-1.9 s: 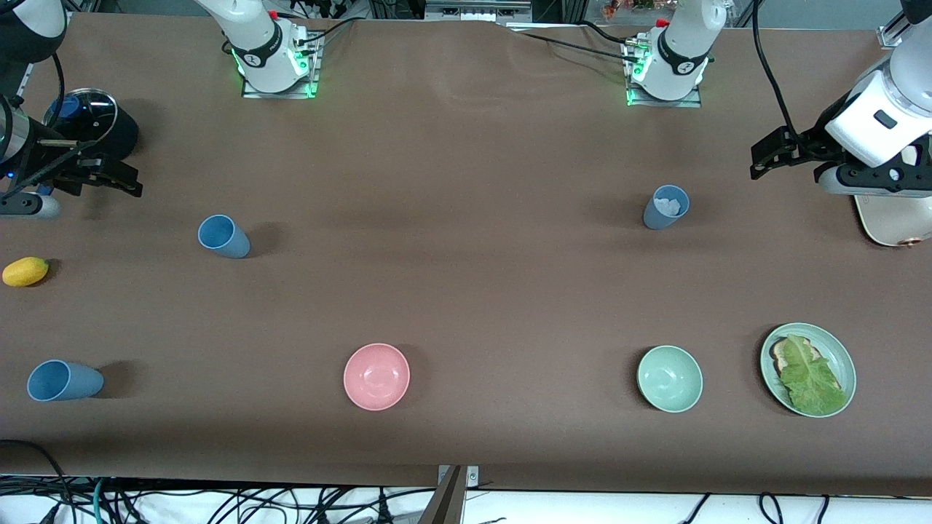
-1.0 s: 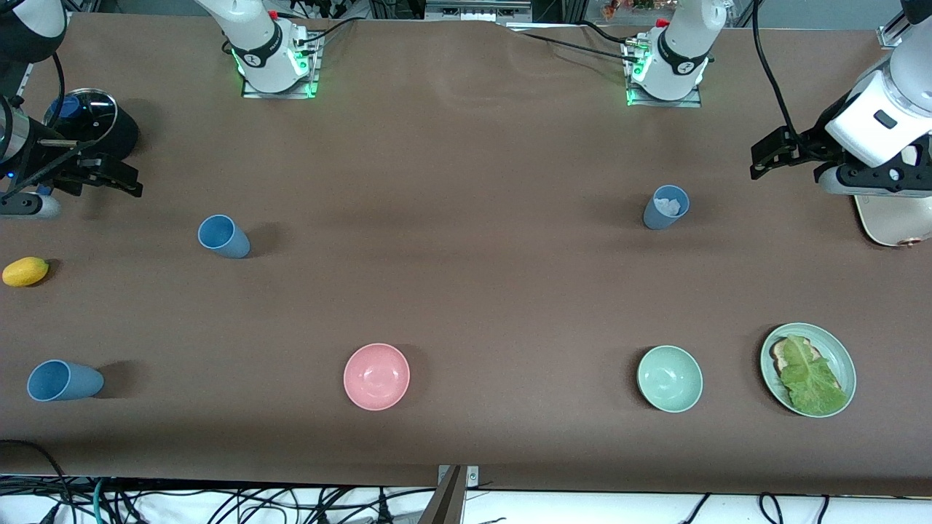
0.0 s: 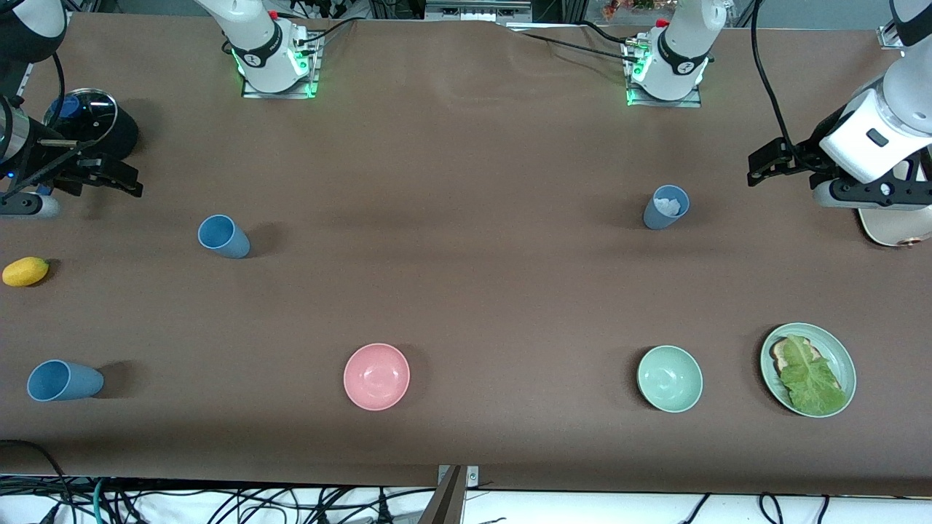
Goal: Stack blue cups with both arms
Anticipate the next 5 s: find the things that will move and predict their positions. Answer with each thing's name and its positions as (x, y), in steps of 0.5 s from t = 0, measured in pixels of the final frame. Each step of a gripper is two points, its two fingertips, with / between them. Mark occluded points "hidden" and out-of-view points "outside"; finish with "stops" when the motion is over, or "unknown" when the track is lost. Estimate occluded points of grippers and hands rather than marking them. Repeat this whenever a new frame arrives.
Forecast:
robot's left gripper: (751, 179)/(808, 183) (750, 181)/(807, 185) (750, 182)/(807, 185) (753, 182)/(809, 185) (752, 180)/(808, 182) (752, 178)/(808, 181) (741, 177)/(792, 180) (726, 200)/(770, 205) (692, 203)/(731, 210) (678, 193)/(712, 202) (670, 203)/(698, 211)

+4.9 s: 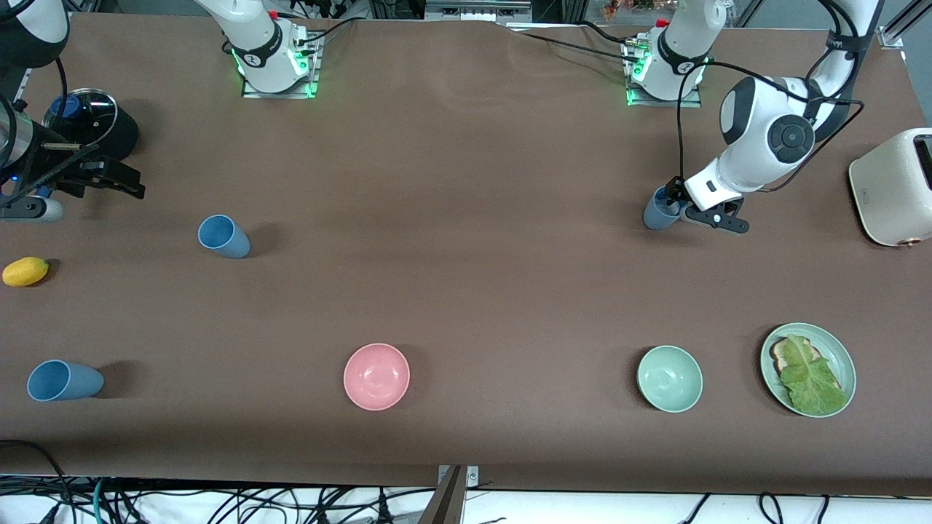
blue cup with white contents: (666, 207) (664, 208) (654, 223) (559, 233) (539, 217) stops
robot's left gripper: (670, 201)/(701, 210) (678, 209)/(682, 210) (674, 225)/(675, 226) (575, 229)/(575, 229) (552, 212)/(552, 212) (555, 211)/(556, 211) (543, 214)/(566, 214) (588, 207)/(633, 208) (665, 177)/(719, 184) (672, 170)/(727, 176) (680, 170)/(734, 176)
robot's right gripper: (86, 193)/(140, 194) (86, 193)/(140, 194) (86, 193)/(140, 194) (86, 193)/(140, 194) (92, 197)/(146, 198) (120, 230)/(167, 230) (149, 238)/(190, 236) (155, 239)/(195, 238) (167, 241)/(206, 239) (175, 242)/(213, 239) (199, 240)/(206, 239)

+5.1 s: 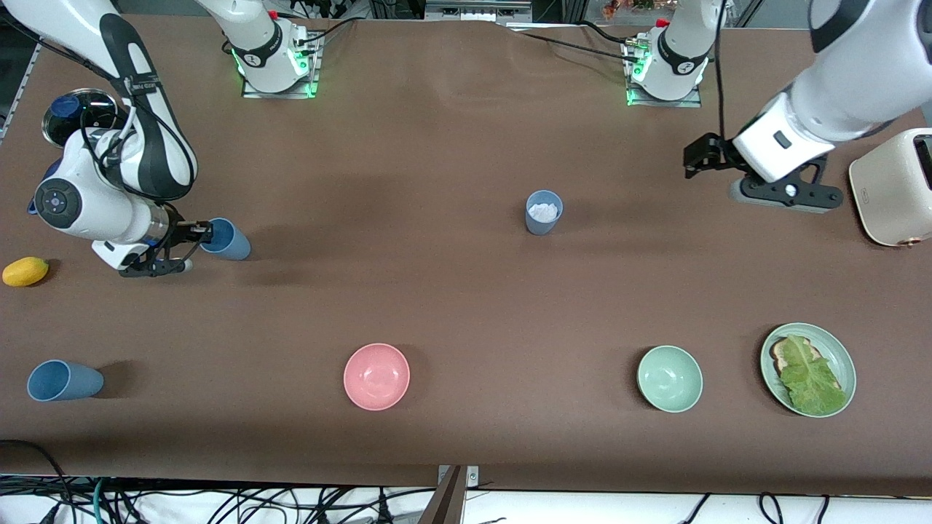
empty blue cup: (224, 239) (265, 244) (389, 231) (484, 215) (532, 197) (541, 193) (545, 193) (546, 194) (546, 197) stops
robot's left gripper: (691, 172)/(745, 180) (728, 169)/(782, 178) (738, 169)/(791, 177) (761, 176)/(815, 181) stops
robot's right gripper: (205, 239)/(207, 239) (247, 245)/(249, 245) (370, 227)/(373, 228) (465, 208)/(467, 208) (511, 193)/(514, 193) (522, 185)/(525, 185) (524, 184)/(526, 185) (526, 186)/(529, 187) (526, 187)/(529, 187) (516, 190)/(537, 192) (483, 199)/(527, 202)

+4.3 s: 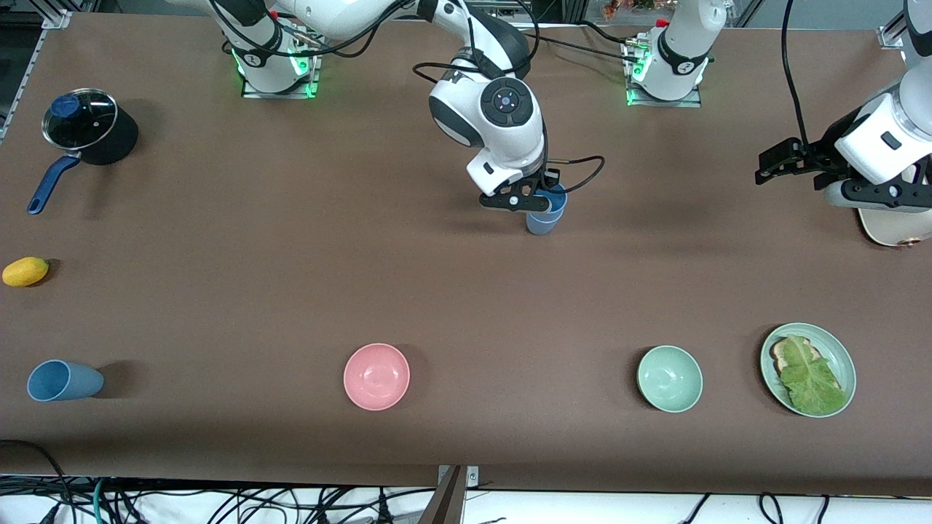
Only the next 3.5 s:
robot's right gripper: (523, 188)/(533, 189) (502, 192)/(542, 195) (414, 226)/(461, 230) (264, 280)/(311, 292) (177, 269)/(230, 280) (132, 253)/(187, 264) (109, 247)/(165, 258) (91, 203)/(142, 214)

